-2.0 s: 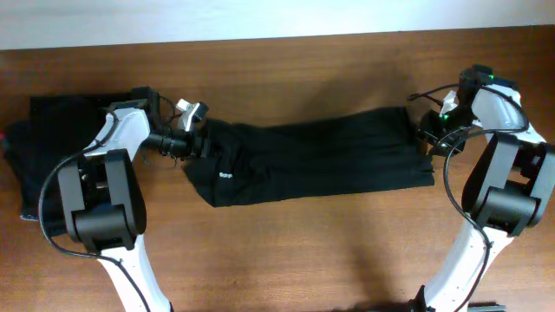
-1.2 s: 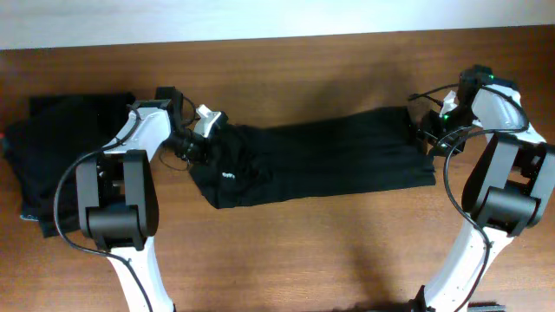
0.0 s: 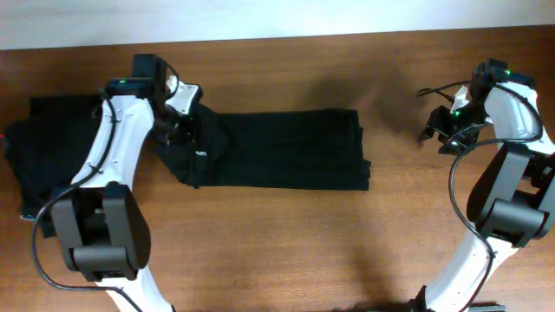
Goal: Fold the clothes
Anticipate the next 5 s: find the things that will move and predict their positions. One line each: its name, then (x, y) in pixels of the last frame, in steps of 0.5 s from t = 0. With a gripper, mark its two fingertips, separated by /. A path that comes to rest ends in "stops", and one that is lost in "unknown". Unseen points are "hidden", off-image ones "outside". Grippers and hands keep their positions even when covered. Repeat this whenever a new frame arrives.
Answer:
black garment: (267, 149) (275, 149) (286, 149) (288, 150) (286, 149) (289, 150) (288, 150) (287, 149) (295, 149) (327, 145) (337, 139)
robot's left gripper: (195, 136)/(198, 137) (212, 135)/(215, 135) (254, 135)/(274, 134) (243, 131)/(263, 129) (236, 111)/(256, 109) (289, 135)/(306, 137) (239, 115)/(258, 114) (221, 127)/(244, 126) (216, 131)/(239, 130) (216, 135)/(239, 134) (215, 136)/(239, 135)
robot's right gripper: (420, 140)/(439, 151) (419, 144)/(438, 155) (405, 143)/(424, 154) (402, 145)/(422, 154) (402, 147)/(422, 156) (402, 147)/(422, 156) (398, 147)/(419, 156) (350, 146)/(368, 157) (341, 153)/(341, 153) (391, 151)/(391, 152) (345, 112)/(346, 112)

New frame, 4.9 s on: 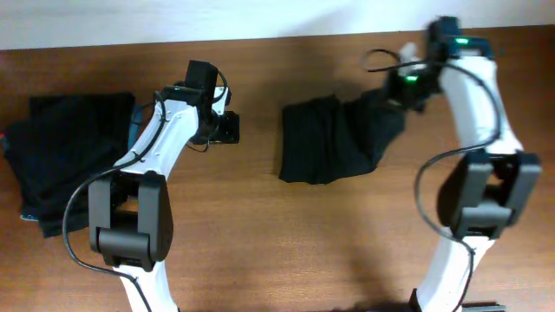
black garment: (339, 139) (327, 142) (322, 143) (322, 143) (322, 143) (322, 143) (322, 143) (322, 143) (309, 150) (301, 153) (301, 153)
robot's left gripper: (215, 136)/(239, 135) (215, 136)/(238, 136) (215, 136)/(238, 136) (215, 136)/(238, 136) (215, 136)/(239, 135) (215, 136)/(239, 135) (215, 136)/(239, 136) (215, 136)/(238, 136) (215, 136)/(239, 136) (215, 135)/(239, 136) (236, 108)/(257, 113)
robot's right gripper: (380, 107)/(380, 108) (271, 157)/(286, 154) (313, 102)/(329, 100) (364, 115)/(380, 116) (337, 145)/(350, 145) (292, 161)/(304, 159) (307, 137)/(322, 134) (309, 144)/(316, 143) (283, 157)/(287, 155) (280, 163)/(289, 159) (303, 130)/(313, 126)

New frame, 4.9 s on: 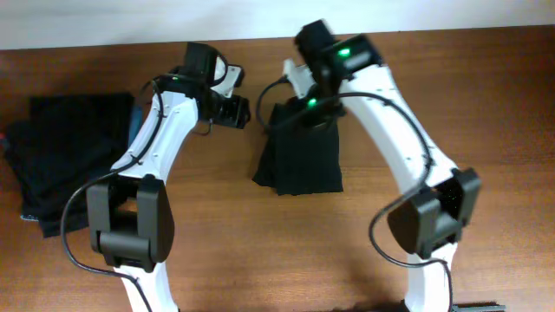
robot's left gripper: (227, 113)/(249, 116) (266, 90)/(283, 99) (277, 101)/(294, 110) (285, 121)/(301, 130) (278, 105)/(295, 114) (242, 84)/(267, 93) (241, 59)/(268, 68) (268, 85)/(288, 94) (269, 129)/(281, 132) (265, 155)/(273, 155) (250, 141)/(260, 141)
robot's right gripper: (293, 132)/(304, 128) (313, 155)/(322, 153) (313, 174)/(321, 172) (314, 178)/(322, 175) (315, 179)/(323, 176) (313, 174)/(321, 172) (307, 148)/(315, 145) (297, 169)/(306, 170) (316, 169)/(326, 170) (343, 142)/(354, 144) (339, 136)/(351, 137)

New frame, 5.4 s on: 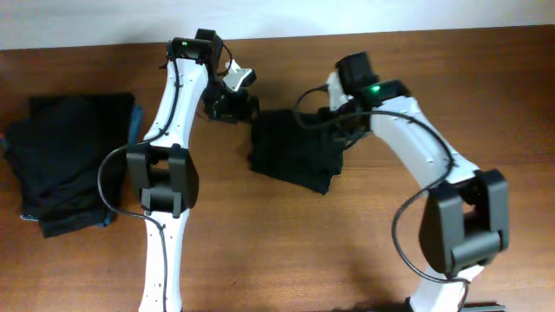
black garment: (297, 148) (297, 148) (297, 148) (300, 150) (274, 136) (176, 87) (62, 82) (54, 110) (34, 128) (14, 146) (11, 152)
robot's left gripper: (240, 121)/(263, 122) (258, 135)/(281, 136) (274, 147)/(294, 145) (293, 152)/(294, 152) (264, 136)/(267, 136) (161, 86)/(168, 88) (45, 93)/(54, 92) (40, 120)/(48, 118) outside/(26, 134) outside/(12, 145) outside
robot's right gripper: (318, 134)/(331, 133) (303, 159)/(315, 158) (303, 159)/(315, 158) (303, 159)/(315, 158) (340, 92)/(358, 89) (399, 97)/(420, 97) (410, 104)/(432, 104) (410, 106)/(432, 106) (410, 108)/(432, 108) (410, 108)/(432, 108) (405, 115)/(426, 115)

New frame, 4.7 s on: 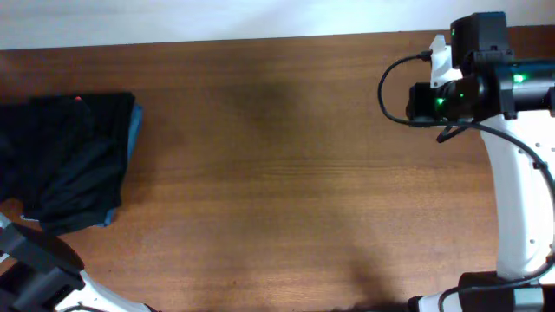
black garment: (10, 149) (12, 154) (13, 159) (14, 161) (16, 161) (17, 159) (19, 156) (20, 157) (20, 157) (24, 157) (33, 155)
robot's left gripper: outside outside outside/(12, 158) (20, 188)/(25, 182) (24, 188)/(31, 180) (4, 191)/(34, 155) outside/(30, 126) outside outside/(27, 136) (14, 157)/(47, 136) (29, 148)/(63, 133)

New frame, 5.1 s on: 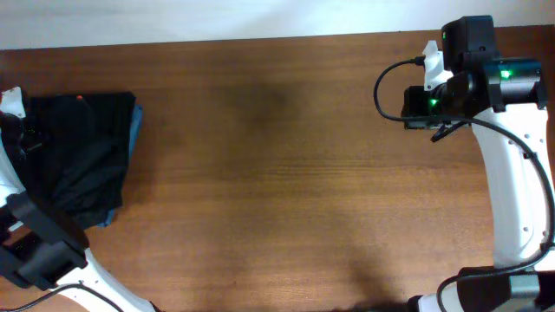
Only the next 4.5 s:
black garment: (35, 154) (38, 154) (36, 153) (54, 137) (92, 139) (92, 139) (88, 140) (87, 144) stops
robot's left gripper: (28, 148)/(63, 133) (39, 153)/(58, 145) (41, 145)/(45, 143) (54, 113)/(59, 112) (77, 115)/(99, 109) (74, 109)/(90, 105) (70, 101)/(70, 100) (93, 154)/(93, 152) (73, 147)/(75, 138) (39, 93)/(67, 69)
robot's right gripper: (404, 116)/(425, 116) (404, 116)/(425, 116) (404, 116)/(425, 116) (404, 116)/(425, 116) (404, 117)/(425, 116) (404, 117)/(425, 117) (404, 117)/(425, 117) (404, 118)/(425, 118) (404, 118)/(425, 118) (390, 107)/(437, 106)

